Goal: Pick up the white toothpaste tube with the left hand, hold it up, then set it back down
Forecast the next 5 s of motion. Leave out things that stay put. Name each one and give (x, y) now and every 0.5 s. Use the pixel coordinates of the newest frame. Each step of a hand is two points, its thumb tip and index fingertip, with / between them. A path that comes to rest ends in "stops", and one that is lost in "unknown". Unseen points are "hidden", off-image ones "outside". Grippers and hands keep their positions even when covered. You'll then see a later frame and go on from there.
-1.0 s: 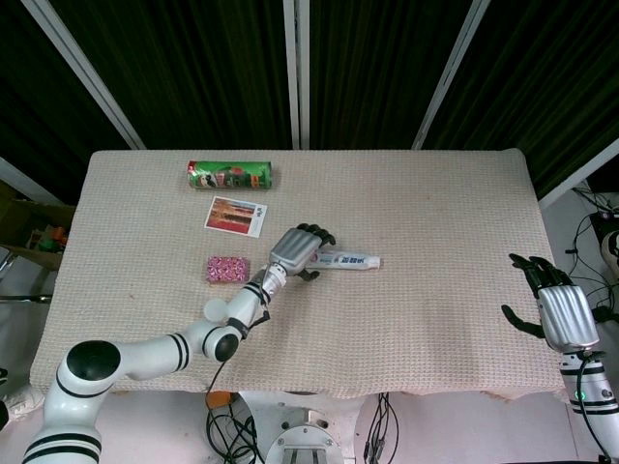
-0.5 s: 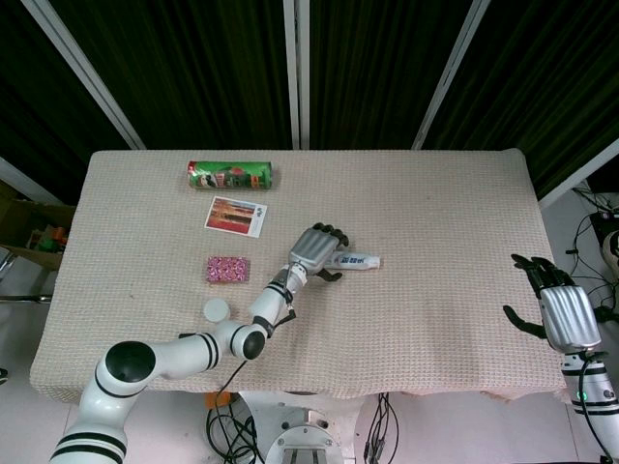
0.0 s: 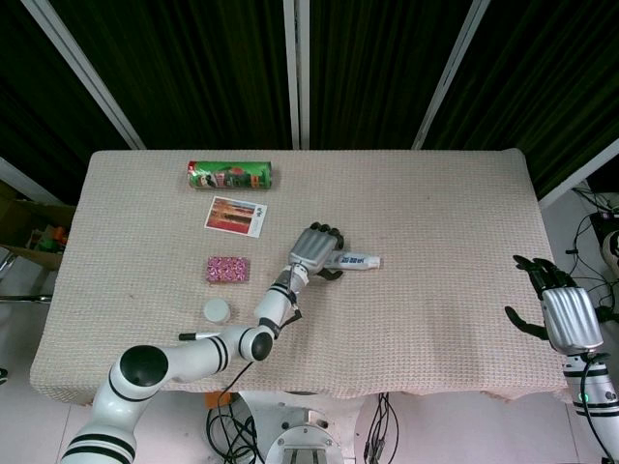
white toothpaste tube: (342, 260) (337, 259) (325, 252) (316, 244) (312, 254) (317, 266) (320, 272) (321, 274) (322, 275) stops
left robot hand: (341, 273)/(340, 248) (334, 268)/(335, 248) (323, 262)/(328, 243) (317, 253)/(314, 237) (315, 260)/(311, 245) (319, 272)/(315, 257) (322, 278)/(317, 262) (323, 280)/(317, 263) (324, 283)/(317, 264) (325, 287)/(320, 263) (327, 290)/(323, 264)
right robot hand: (506, 308)/(514, 256) (504, 308)/(512, 257) (502, 308)/(509, 256) (484, 303)/(485, 252) (444, 270)/(438, 230) (395, 259)/(388, 230) (364, 258)/(357, 233) (357, 258)/(351, 236) (355, 254)/(349, 237) (354, 251)/(348, 238) (352, 249)/(346, 239)

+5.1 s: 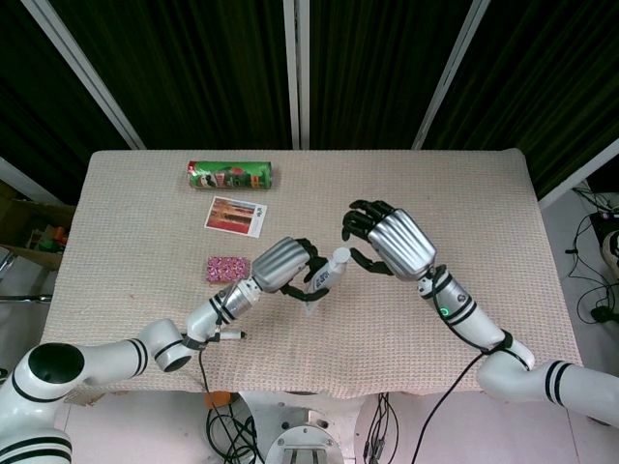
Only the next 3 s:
white toothpaste tube: (325, 278) (320, 279) (317, 280) (317, 282) (308, 281) (291, 274) (284, 270)
left robot hand: (328, 290)/(323, 264) (329, 291)/(319, 264) (329, 292)/(317, 265) (329, 292)/(318, 266) (318, 289)/(310, 264) (297, 281)/(297, 257) (283, 273)/(287, 242)
right robot hand: (351, 249)/(345, 239) (340, 255)/(334, 245) (330, 259)/(323, 248) (323, 267)/(315, 259) (350, 253)/(344, 244) (406, 250)/(404, 234) (454, 259)/(454, 237)

